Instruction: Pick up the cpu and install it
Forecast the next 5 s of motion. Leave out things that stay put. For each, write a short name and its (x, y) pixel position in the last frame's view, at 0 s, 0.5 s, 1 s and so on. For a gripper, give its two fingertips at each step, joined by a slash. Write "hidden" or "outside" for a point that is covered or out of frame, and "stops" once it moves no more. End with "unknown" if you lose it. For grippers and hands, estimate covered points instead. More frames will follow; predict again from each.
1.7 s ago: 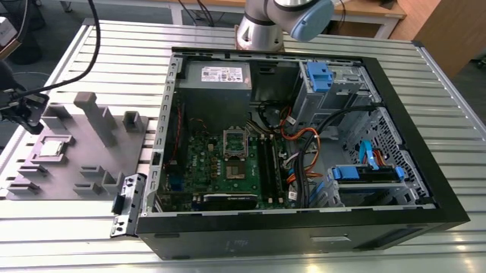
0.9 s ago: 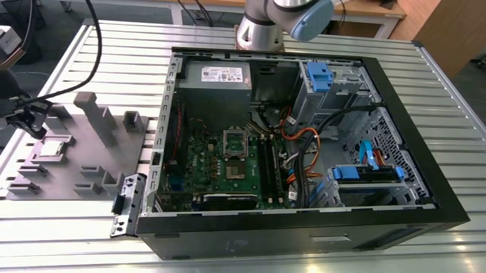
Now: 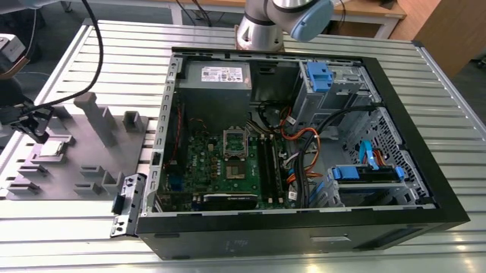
gripper: (49, 147)/(49, 147) (51, 149)/(51, 149) (52, 150)/(51, 150) (52, 150)/(52, 150) (52, 152)/(52, 152) (53, 153)/(53, 153) (53, 153)/(53, 153) (53, 153)/(53, 153) (58, 153)/(48, 153) (62, 153)/(43, 152) (66, 152)/(38, 151)

